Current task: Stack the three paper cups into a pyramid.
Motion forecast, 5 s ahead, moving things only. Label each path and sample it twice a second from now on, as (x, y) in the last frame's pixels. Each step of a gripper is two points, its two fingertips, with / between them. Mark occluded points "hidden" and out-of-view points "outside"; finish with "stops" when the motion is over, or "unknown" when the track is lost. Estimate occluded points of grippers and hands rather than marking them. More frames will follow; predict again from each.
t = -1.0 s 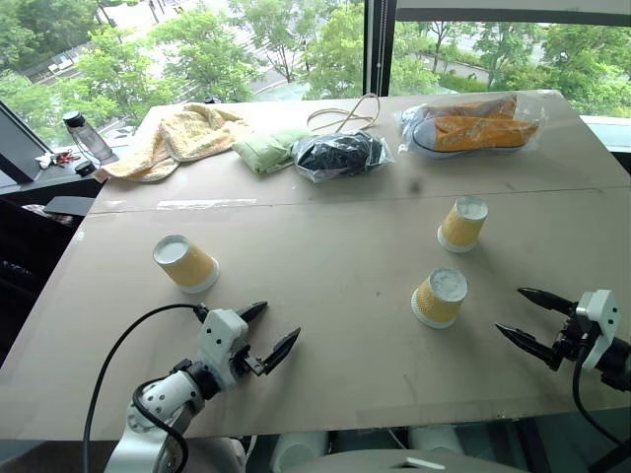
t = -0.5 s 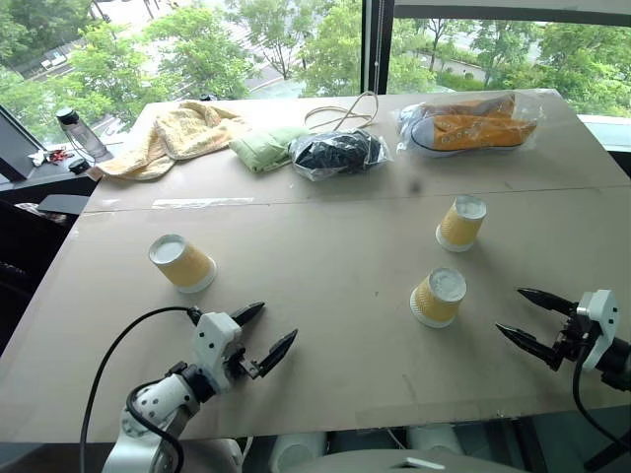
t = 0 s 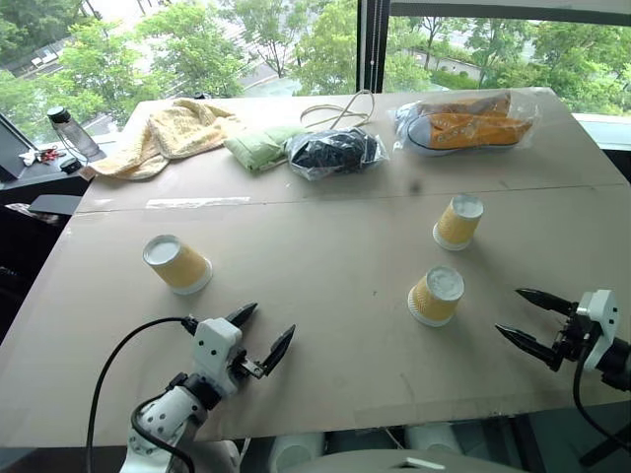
yellow paper cup: (177, 264) (178, 260) (180, 259) (182, 257) (182, 257) (217, 250) (300, 253) (346, 269) (353, 263) stops
left gripper: (257, 304)/(295, 324) (149, 288)/(212, 285) (143, 268)/(205, 266) (138, 247)/(197, 247) (145, 242)/(194, 238) (189, 229)/(226, 231) (287, 225)/(314, 245) (345, 238)/(363, 265) (349, 230)/(370, 260) (347, 223)/(374, 263) (311, 250)/(320, 305)
right gripper: (495, 325)/(515, 290) (509, 295)/(525, 253) (518, 310)/(527, 256) (527, 326)/(529, 258) (527, 330)/(530, 263) (526, 327)/(531, 261) (524, 322)/(529, 257) (520, 324)/(526, 260) (514, 321)/(523, 260) (502, 309)/(518, 254) (450, 311)/(470, 265)

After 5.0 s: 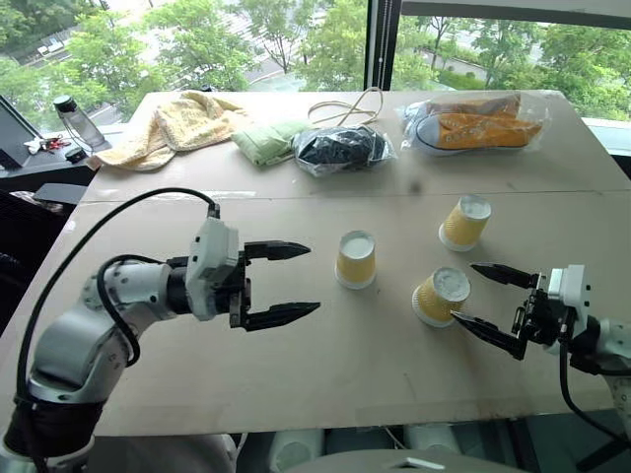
yellow paper cup: (439, 298) (439, 298) (437, 297) (422, 283) (397, 260) stops
yellow paper cup: (462, 224) (462, 224) (462, 223) (460, 221) (458, 221) (456, 220) (456, 220) (456, 220) (428, 212) (399, 203) (383, 212)
left gripper: (311, 250)/(320, 305) (317, 245)/(322, 305) (317, 248)/(323, 306) (303, 253)/(311, 309) (282, 261)/(294, 313) (278, 256)/(292, 307) (282, 241)/(296, 294) (307, 203)/(326, 250) (303, 221)/(321, 268) (300, 238)/(316, 286) (299, 244)/(314, 293)
right gripper: (450, 311)/(470, 265) (441, 307)/(460, 262) (435, 306)/(451, 266) (420, 286)/(433, 256) (393, 262)/(405, 232) (381, 272)/(396, 233) (431, 253)/(450, 214) (452, 211)/(484, 186) (422, 205)/(452, 178) (392, 199)/(419, 170) (374, 211)/(398, 177)

